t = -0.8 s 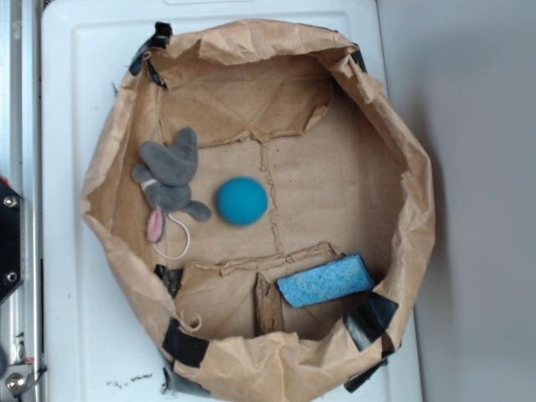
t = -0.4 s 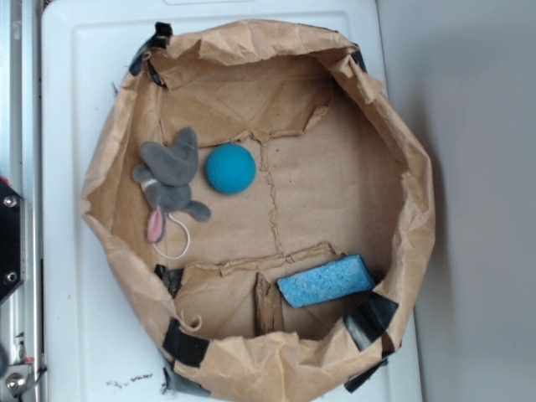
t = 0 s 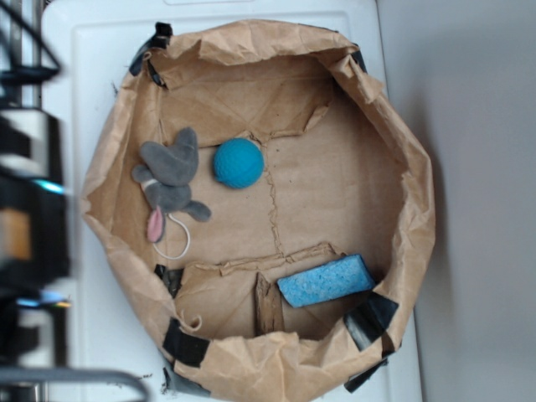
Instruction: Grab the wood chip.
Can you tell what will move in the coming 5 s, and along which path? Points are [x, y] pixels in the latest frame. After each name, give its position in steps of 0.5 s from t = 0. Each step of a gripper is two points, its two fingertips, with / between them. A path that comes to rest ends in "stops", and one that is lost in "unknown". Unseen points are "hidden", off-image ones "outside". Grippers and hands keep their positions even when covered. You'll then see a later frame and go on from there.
blue sponge: [326, 281] [326, 281] [326, 281] [326, 281] [326, 281] [326, 281] [326, 281] [327, 280] [329, 280] [337, 273] [358, 249]
black robot gripper: outside outside [172, 255]/[247, 255] [183, 227]/[257, 226] [241, 187]/[307, 190] [258, 232]/[322, 226] [243, 283]/[312, 270] [239, 268]/[310, 264] [241, 276]/[310, 278] [241, 298]/[304, 301] [255, 300]/[293, 300]

